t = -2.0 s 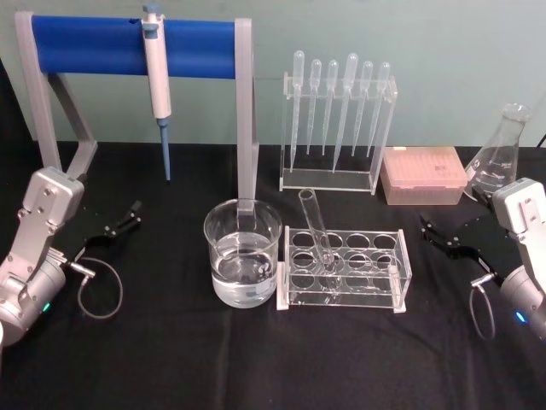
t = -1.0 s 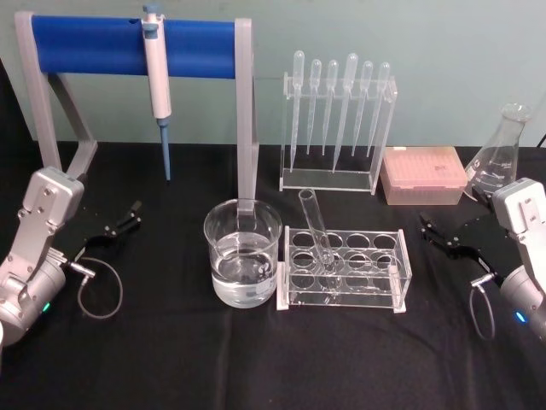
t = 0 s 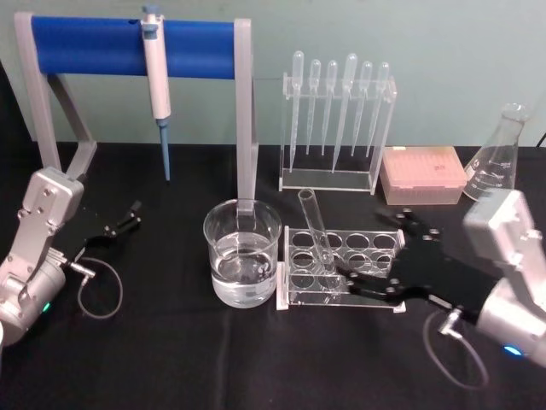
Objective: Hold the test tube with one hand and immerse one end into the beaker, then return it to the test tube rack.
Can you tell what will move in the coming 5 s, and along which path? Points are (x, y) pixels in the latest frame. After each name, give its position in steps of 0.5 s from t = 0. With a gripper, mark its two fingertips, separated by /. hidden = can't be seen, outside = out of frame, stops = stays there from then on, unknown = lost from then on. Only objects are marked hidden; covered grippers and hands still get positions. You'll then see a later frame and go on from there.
glass test tube: (321, 244) (321, 244) (321, 244) (321, 244) (321, 244) (330, 222) (340, 199) (349, 177) stops
robot's right gripper: (345, 268)/(384, 219) (292, 250)/(327, 202) (291, 237)/(327, 194) (289, 235)/(319, 199) (297, 217)/(312, 202) (322, 183)/(332, 176) (342, 137)/(354, 130) stops

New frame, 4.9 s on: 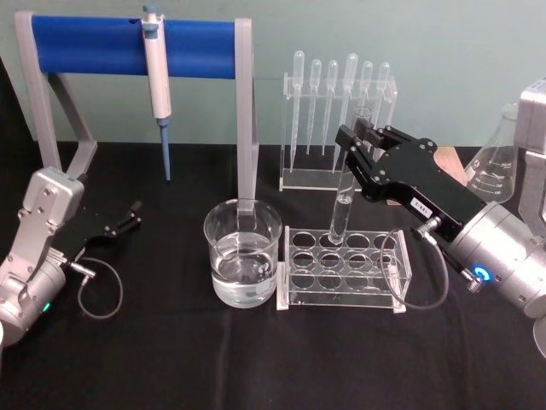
glass test tube: (349, 177) (349, 177) (349, 177) (349, 177) (349, 177) (346, 174) (342, 172) (339, 169) (273, 171) (244, 195) (244, 219)
robot's right gripper: (342, 137)/(354, 130) (342, 137)/(354, 130) (342, 137)/(354, 130) (342, 137)/(354, 130) (342, 137)/(354, 131) (342, 137)/(354, 130) (342, 137)/(354, 130) (330, 129)/(342, 122) (250, 116)/(262, 107) (226, 168)/(236, 159) (229, 192)/(239, 183)

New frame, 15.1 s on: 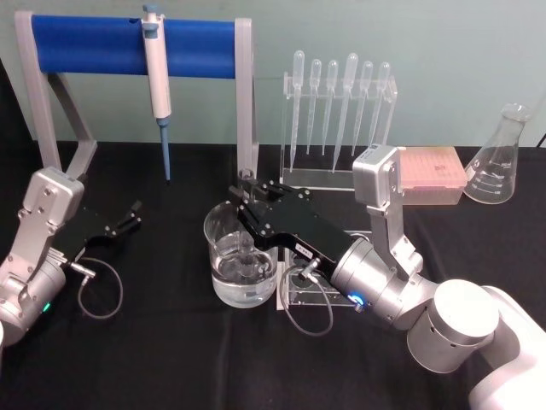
glass test tube: (247, 225) (247, 225) (247, 225) (247, 225) (247, 225) (247, 225) (250, 187) (291, 153) (335, 175) (333, 201) (330, 227)
robot's right gripper: (233, 196)/(243, 188) (233, 196)/(243, 188) (233, 196)/(243, 188) (233, 196)/(243, 188) (233, 196)/(243, 188) (233, 196)/(243, 188) (229, 159)/(240, 150) (274, 98)/(287, 87) (324, 155)/(337, 146) (316, 176)/(327, 167) (311, 203)/(322, 194)

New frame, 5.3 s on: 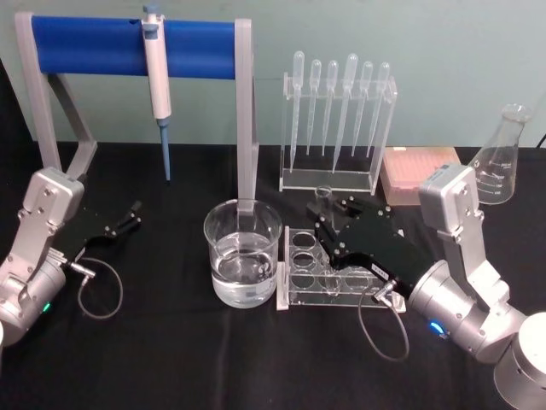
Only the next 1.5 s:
robot's right gripper: (311, 213)/(323, 203) (329, 229)/(362, 205) (462, 227)/(521, 214) (461, 232)/(518, 223)

